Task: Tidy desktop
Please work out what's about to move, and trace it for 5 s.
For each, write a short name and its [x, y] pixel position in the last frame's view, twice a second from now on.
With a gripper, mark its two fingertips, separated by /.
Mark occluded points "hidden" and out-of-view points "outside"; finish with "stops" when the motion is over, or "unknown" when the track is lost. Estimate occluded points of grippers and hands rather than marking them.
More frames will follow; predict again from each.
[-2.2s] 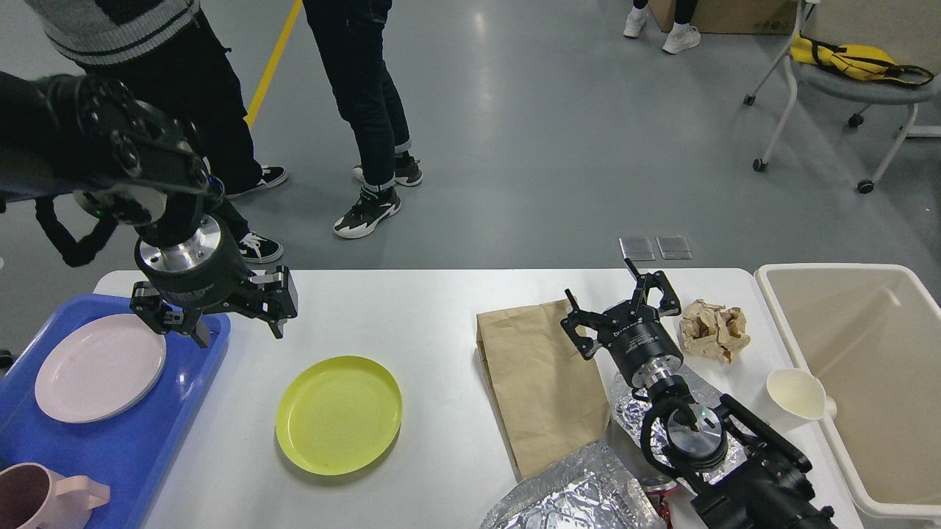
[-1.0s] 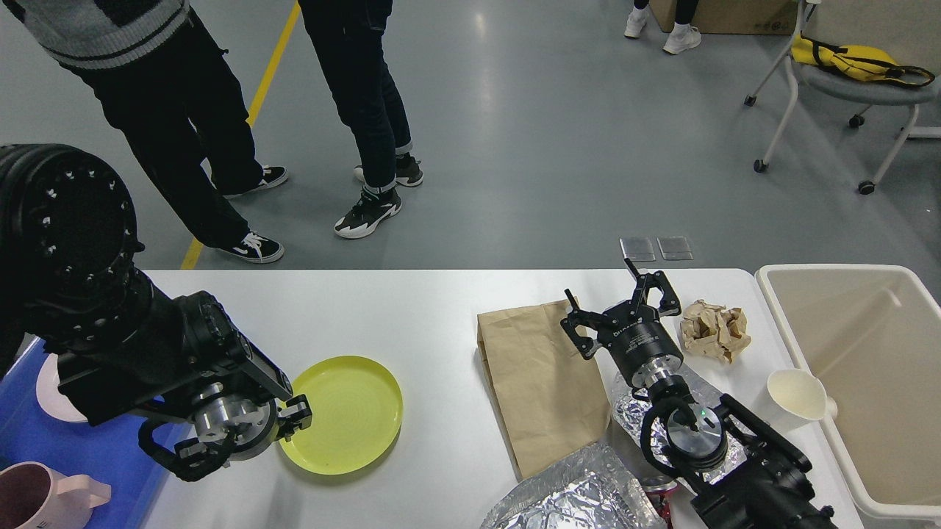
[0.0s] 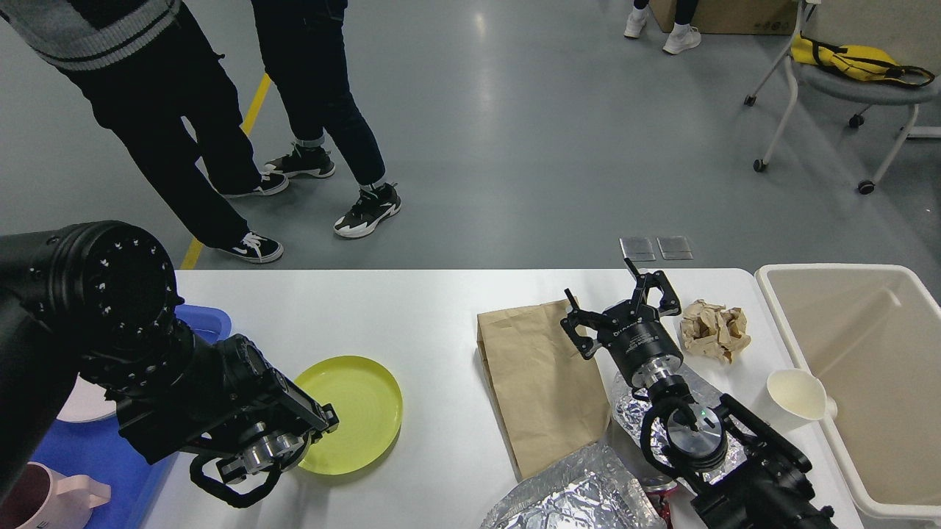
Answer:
yellow plate: [340, 414] [340, 414] [340, 414] [340, 414] [338, 417] [339, 425] [350, 435] [335, 403] [240, 362] [144, 321] [67, 313]
robot's left gripper: [301, 438]/[258, 461] [298, 444]/[264, 462] [295, 456]/[274, 468] [292, 459]/[274, 468] [292, 460]/[278, 467] [282, 467]/[281, 468] [281, 464]/[281, 464] [277, 397]/[277, 397] [259, 269]/[259, 269] [65, 343]/[65, 343] outside

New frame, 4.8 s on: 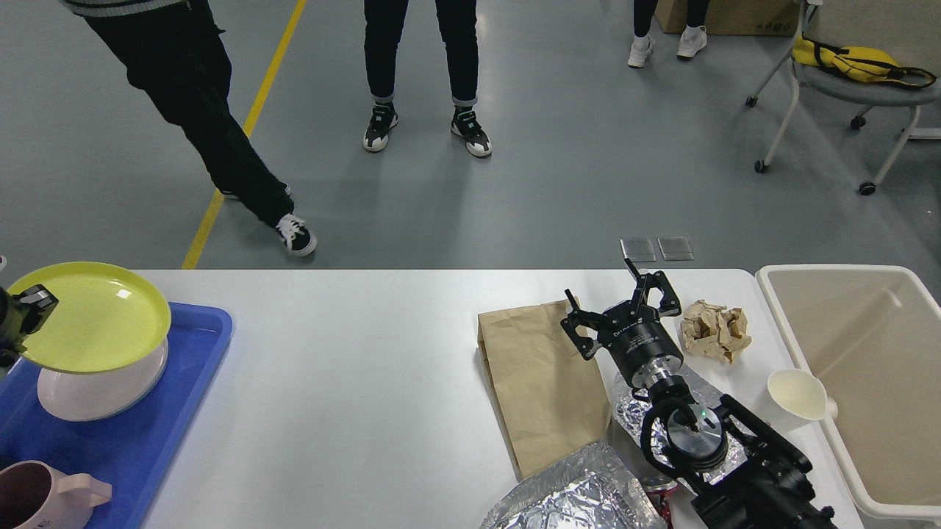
yellow plate: [88, 316] [38, 309] [46, 318] [73, 342] [99, 365] stops
robot's left gripper: outside outside outside outside [28, 233]/outside [333, 147]/[298, 198] [322, 130]/[297, 186] [189, 87]/[239, 139] [147, 123]/[199, 173] [306, 190]/[353, 229] [375, 227]/[416, 268]

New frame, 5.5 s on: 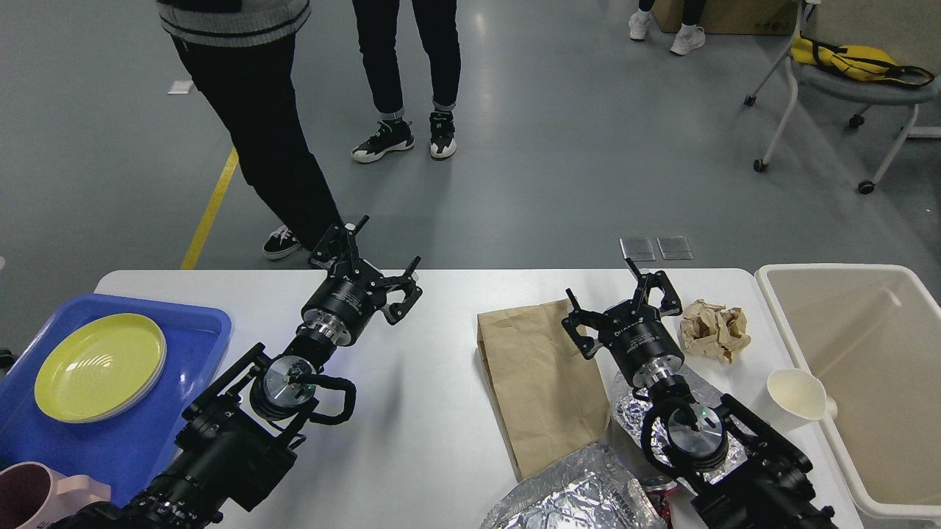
robot's left gripper: [372, 223]/[417, 261] [367, 219]/[414, 255] [359, 219]/[407, 253] [344, 210]/[393, 243] [196, 205]/[252, 235] [151, 232]/[217, 250] stops
robot's right gripper: [623, 258]/[570, 286] [623, 257]/[570, 286] [623, 257]/[570, 286] [623, 257]/[570, 286] [624, 258]/[570, 286] [623, 258]/[570, 286] [623, 258]/[570, 286] [622, 257]/[569, 285] [678, 189]/[620, 219] [725, 174]/[666, 205] [724, 176]/[665, 207]

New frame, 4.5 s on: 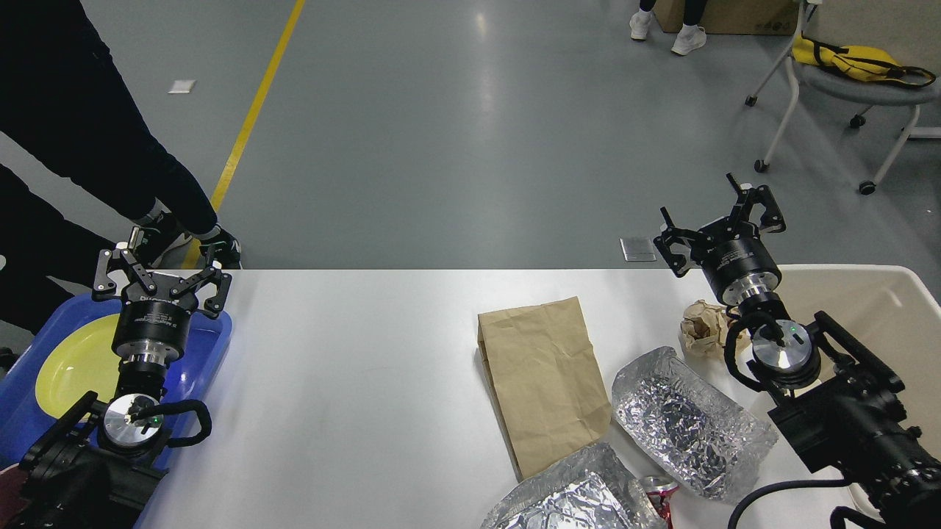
robot's right gripper: [725, 174]/[666, 205] [724, 176]/[665, 207] [743, 166]/[683, 198] [798, 144]/[745, 192] [804, 183]/[789, 241] [761, 113]/[776, 169] [666, 205]/[715, 236] [637, 179]/[691, 210] [611, 274]/[669, 308] [630, 340]/[703, 359] [612, 327]/[674, 345]

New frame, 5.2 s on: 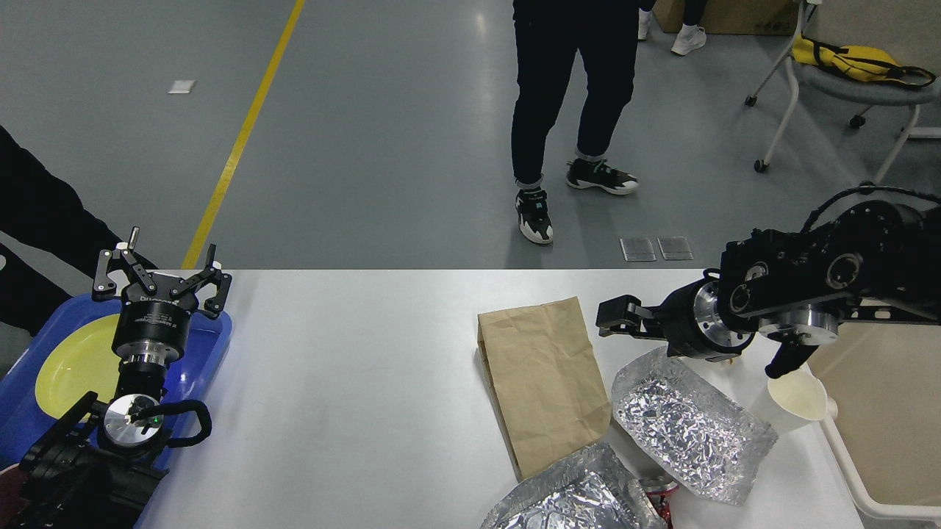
brown paper bag: [544, 386] [544, 386] [544, 386] [544, 386] [544, 386] [544, 386] [544, 386] [544, 386] [545, 386] [551, 384] [588, 369]
robot's right gripper: [604, 325]/[665, 345] [581, 329]/[643, 346] [589, 311]/[649, 332] [604, 306]/[663, 332] [596, 316]/[655, 339] [573, 352]/[631, 358] [582, 353]/[638, 345] [572, 358]/[627, 351] [560, 373]/[593, 369] [576, 362]/[576, 362] [592, 357]/[592, 357]

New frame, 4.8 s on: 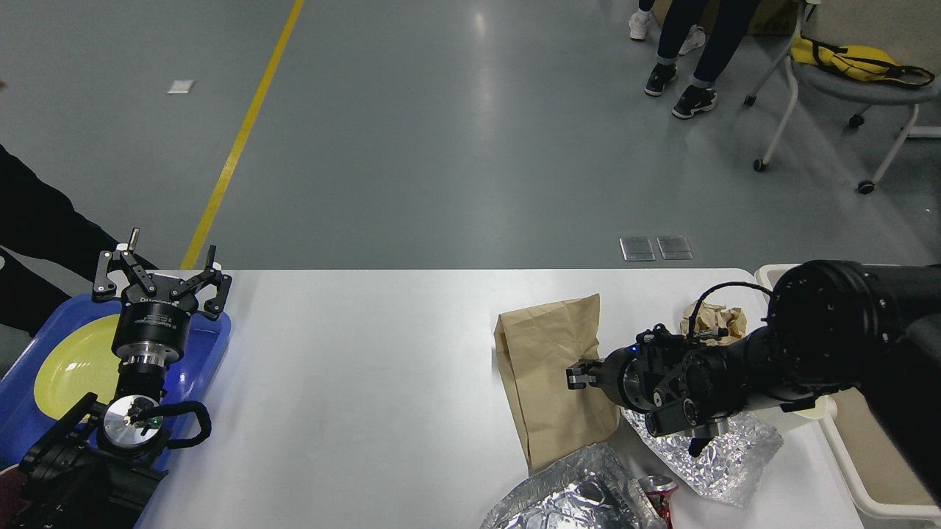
brown paper bag: [559, 382] [648, 342] [737, 301] [863, 270] [910, 329] [878, 430] [868, 457] stops
crinkled foil sheet: [700, 428] [707, 429] [714, 430] stops
robot's right gripper: [583, 358]/[583, 358] [636, 291]/[636, 291] [664, 224]/[664, 224] [896, 260]/[896, 260] outside [926, 335]/outside [894, 219]/outside [689, 186]/[741, 217] [663, 345]/[732, 361] [738, 358]/[803, 374] [705, 282]/[762, 291]

